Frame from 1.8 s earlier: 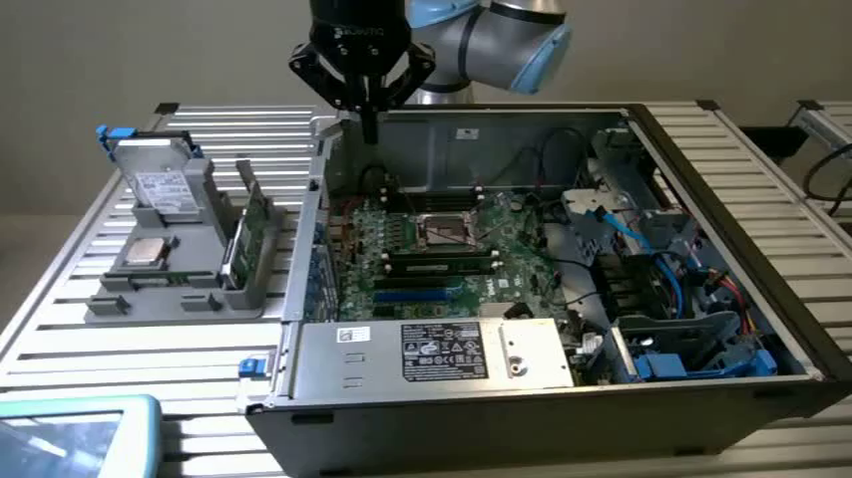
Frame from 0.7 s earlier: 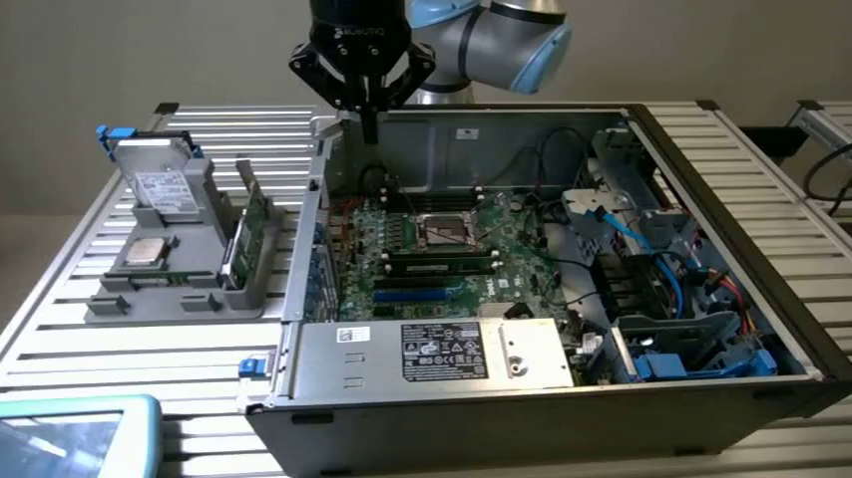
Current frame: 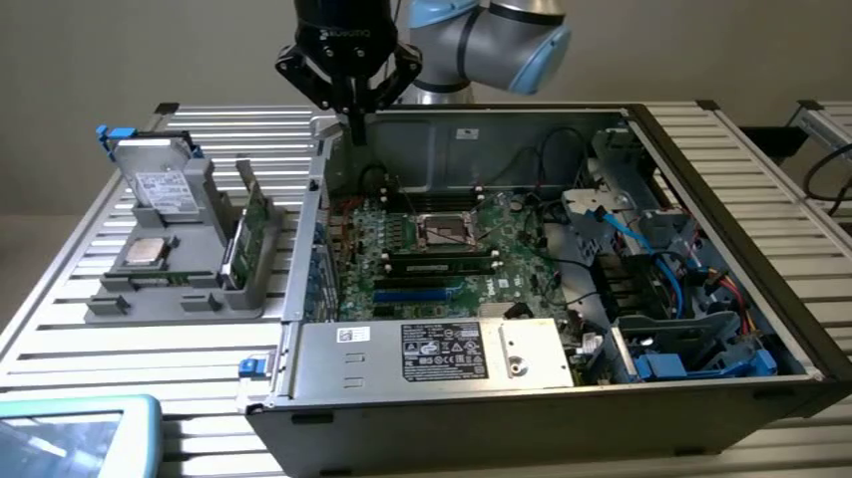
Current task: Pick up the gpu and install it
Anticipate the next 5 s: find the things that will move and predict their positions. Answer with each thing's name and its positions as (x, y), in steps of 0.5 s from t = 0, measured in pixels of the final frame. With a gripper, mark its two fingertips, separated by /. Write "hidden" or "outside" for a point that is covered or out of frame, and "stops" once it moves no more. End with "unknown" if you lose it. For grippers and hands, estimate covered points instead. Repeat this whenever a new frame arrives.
gripper: (360, 139)/(359, 139) (340, 141)/(340, 141) (320, 143)/(320, 143) (302, 145)/(301, 145) (284, 147)/(284, 147) (263, 149)/(262, 149) (245, 151)/(245, 151) (225, 152)/(224, 152) (206, 153)/(205, 153) stops

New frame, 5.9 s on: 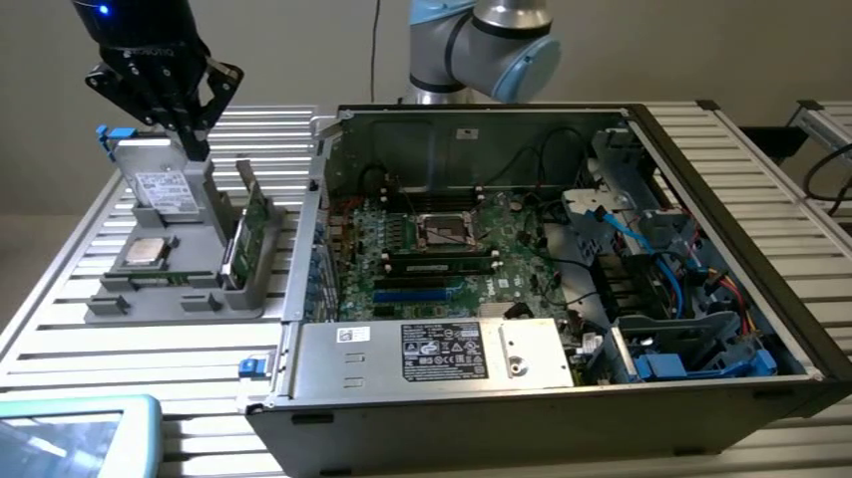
gripper: (199, 154)/(199, 154) (203, 154)/(195, 154) (215, 154)/(183, 152) (216, 157)/(172, 155) (212, 162)/(168, 160) (215, 168)/(172, 166) (218, 171)/(176, 169) (220, 177)/(179, 175) (222, 183)/(181, 182) (225, 189)/(184, 188) (227, 195)/(187, 194)

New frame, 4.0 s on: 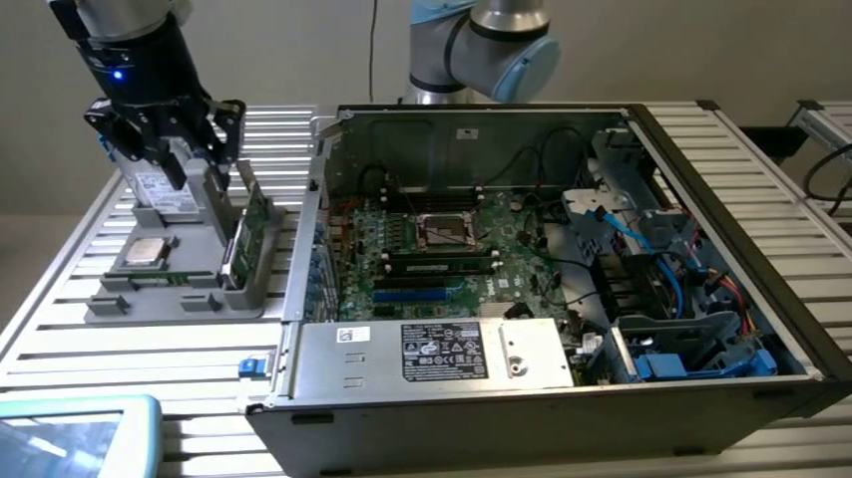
gripper: (222, 183)/(181, 182) (225, 189)/(184, 188) (227, 195)/(187, 194) (230, 201)/(191, 200) (235, 206)/(196, 205) (237, 210)/(199, 209) (239, 214)/(201, 213) (241, 221)/(203, 220) (243, 226)/(206, 225) (245, 230)/(209, 229) (248, 233)/(212, 233)

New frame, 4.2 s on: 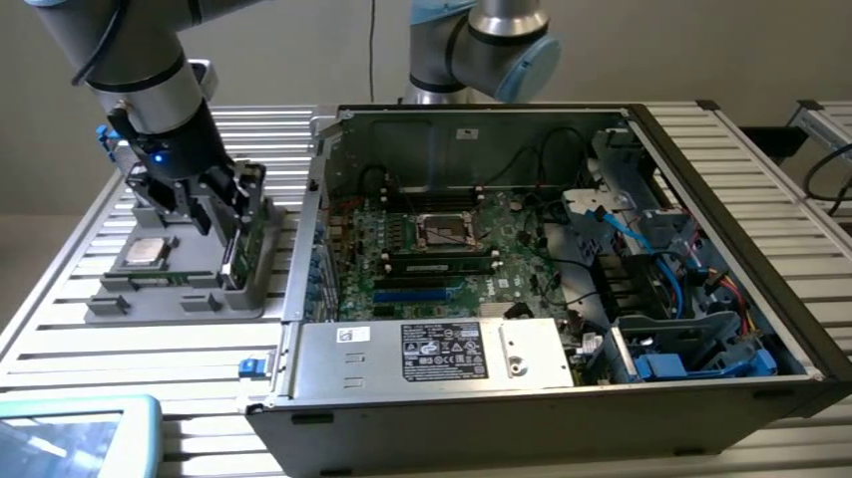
gripper: (244, 228)/(207, 227) (246, 232)/(210, 231) (250, 234)/(214, 233) (253, 235)/(217, 235) stops

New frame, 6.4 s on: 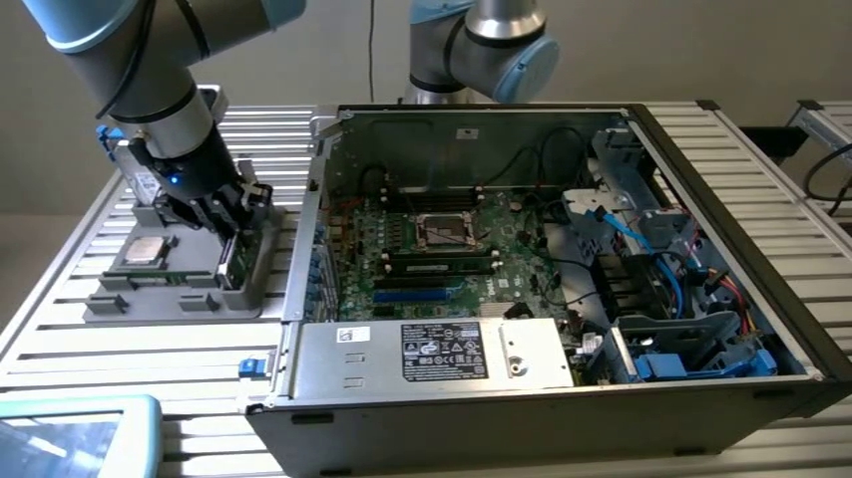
green graphics card: (242, 238) (241, 237) (239, 233) (237, 227) (234, 218) (231, 209) (228, 200) (226, 190) (227, 178) (232, 163) (235, 146)
gripper: (246, 240)/(233, 240) (246, 240)/(233, 240) (245, 237)/(231, 237) (242, 231)/(229, 231) (240, 223)/(226, 223) (236, 214)/(222, 214) (232, 202)/(217, 202) (228, 187)/(212, 187) (230, 172)/(214, 172) (236, 156)/(220, 156) (240, 139)/(223, 139)

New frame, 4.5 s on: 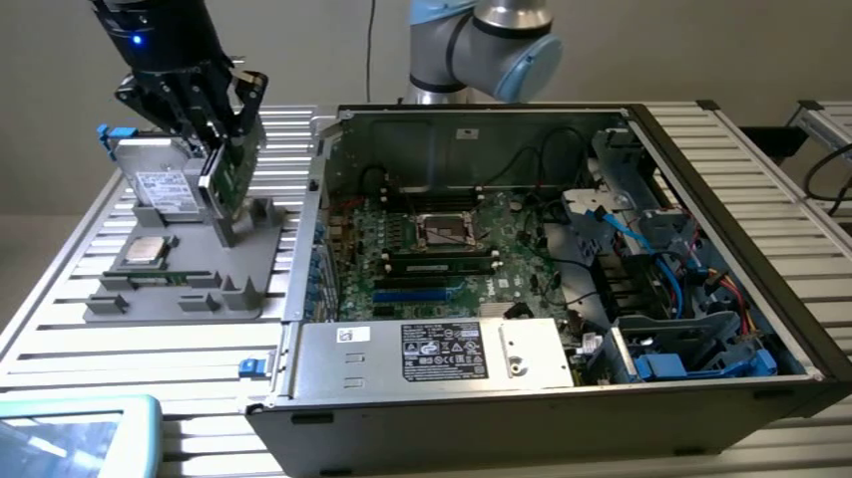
green graphics card: (232, 163) (235, 146) (239, 131) (243, 119) (251, 112) (268, 107) (291, 104) (314, 103) (338, 101) (363, 101) (387, 100)
gripper: (236, 156)/(220, 156) (240, 139)/(223, 139) (244, 121)/(226, 121) (248, 107)/(229, 106) (256, 98)/(237, 97) (276, 95)/(257, 93) (299, 91)/(280, 90) (323, 89)/(305, 87) (348, 88)/(329, 87) (372, 88)/(353, 87) (396, 88)/(378, 87)

